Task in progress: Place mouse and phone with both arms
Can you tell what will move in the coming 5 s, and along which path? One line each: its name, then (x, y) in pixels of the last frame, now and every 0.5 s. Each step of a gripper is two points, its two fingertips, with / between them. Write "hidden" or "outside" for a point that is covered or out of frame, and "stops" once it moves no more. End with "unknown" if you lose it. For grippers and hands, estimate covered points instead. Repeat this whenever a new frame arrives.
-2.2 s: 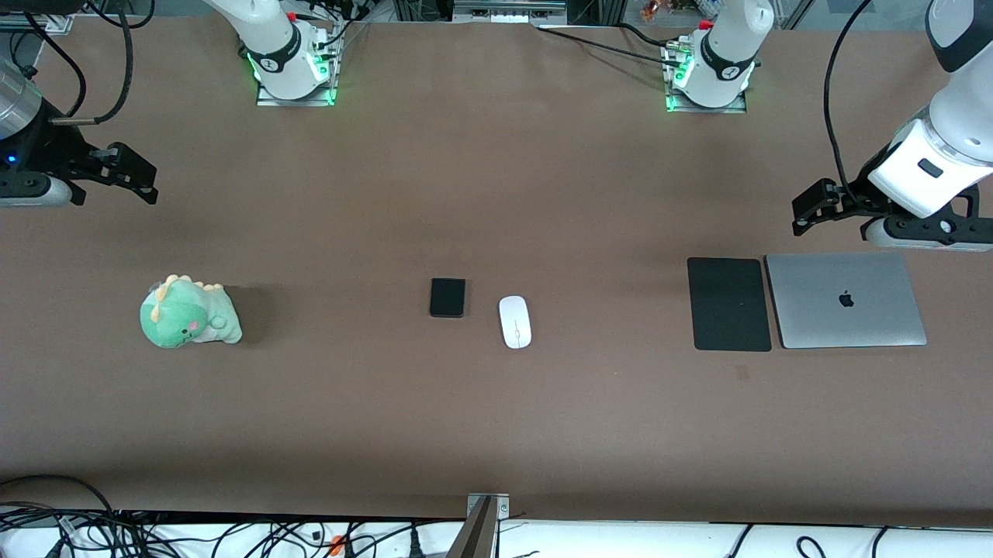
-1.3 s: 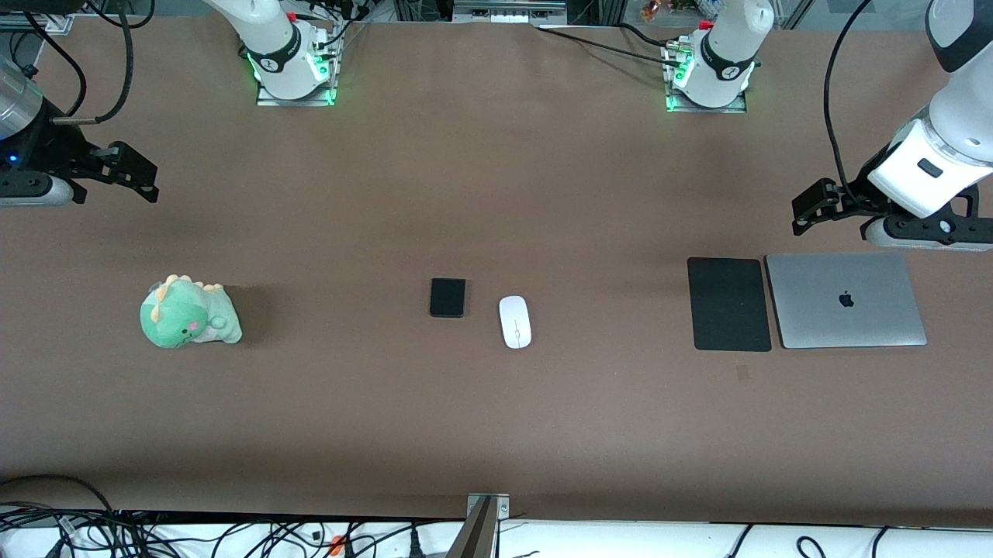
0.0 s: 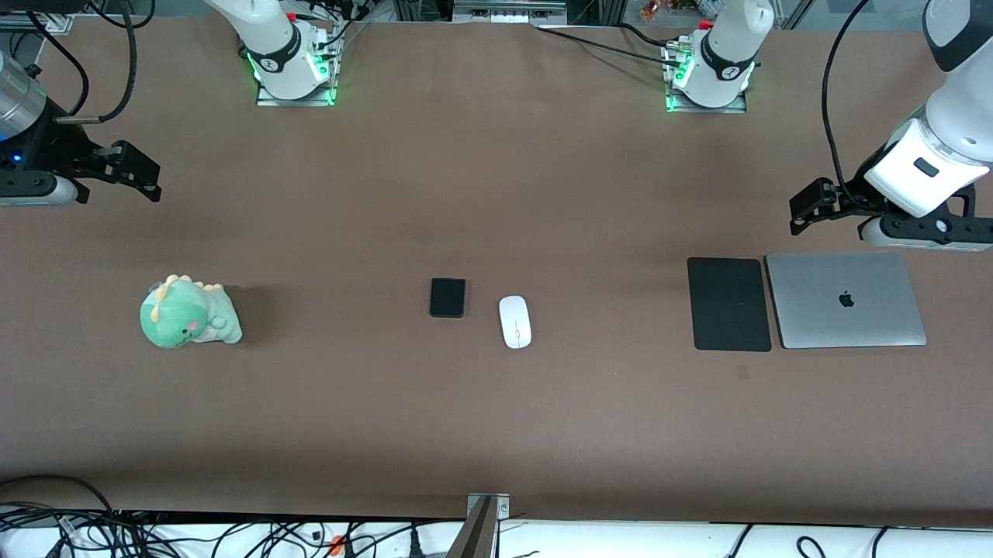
robot's left gripper: (794, 229)/(856, 233) (787, 227)/(850, 232) (789, 227)/(851, 232) (787, 227)/(850, 232) (799, 232)/(864, 237) (722, 248)/(778, 247) (608, 280)/(657, 272) (528, 291)/(571, 282) (498, 308)/(538, 299) (493, 311)/(533, 304) (493, 317)/(529, 311)
robot's right gripper: (89, 196)/(155, 196) (92, 196)/(158, 195) (95, 196)/(161, 194) (96, 196)/(162, 194) (117, 198)/(181, 195) (143, 209)/(205, 204) (159, 219)/(218, 214) (166, 227)/(224, 221) (185, 243)/(241, 236) stops

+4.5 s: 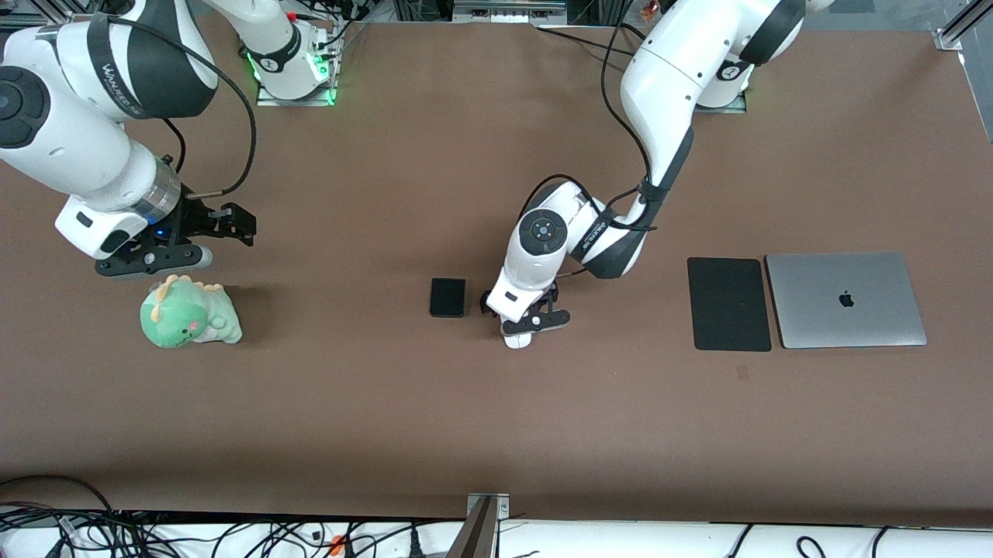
white computer mouse: (515, 321) (515, 321) (533, 323) (598, 330) (664, 338) (721, 322) (740, 315) stops
robot's left gripper: (494, 311)/(533, 304) (493, 317)/(530, 311) (504, 324)/(530, 321) (551, 357)/(578, 355) (643, 345)/(671, 348) (715, 315)/(742, 318) (727, 309)/(753, 311) (723, 312)/(752, 314) (739, 320)/(782, 323) (796, 294)/(851, 296) (845, 242)/(909, 242)
robot's right gripper: (190, 247)/(247, 240) (191, 248)/(247, 241) (192, 248)/(248, 241) (199, 248)/(254, 240) (234, 244)/(288, 239) (293, 252)/(345, 249) (360, 275)/(406, 273) (404, 290)/(446, 292) (419, 297)/(459, 300) (426, 297)/(466, 302) (428, 302)/(467, 304)

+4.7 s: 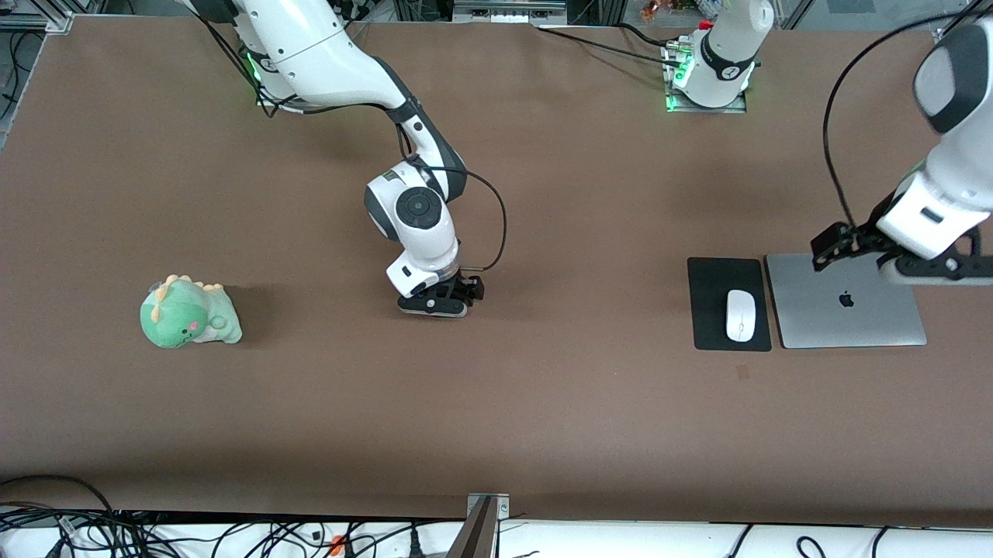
small black phone: (447, 298) (447, 298) (447, 298) (438, 302) (402, 320) (354, 324) (307, 315) (289, 307) stops
robot's left gripper: (818, 263)/(877, 264) (854, 241)/(921, 241) (828, 242)/(894, 244) (827, 220)/(892, 220) stops
robot's right gripper: (429, 299)/(468, 303) (427, 302)/(467, 304) (429, 305)/(463, 306) (422, 308)/(455, 309) (389, 328)/(424, 325) (330, 338)/(367, 333) (282, 322)/(317, 318) (264, 315)/(298, 312) (269, 316)/(302, 313) (267, 317)/(308, 313) (244, 309)/(290, 303)

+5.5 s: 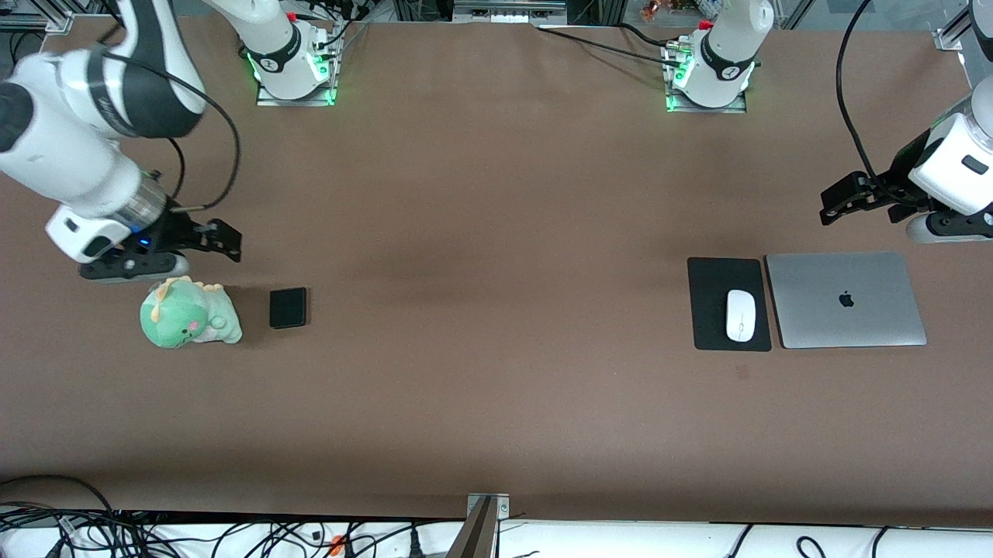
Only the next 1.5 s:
robot's right gripper: (182, 260)/(234, 256) (120, 214)/(177, 212) (74, 186)/(134, 187) (45, 170)/(109, 172)

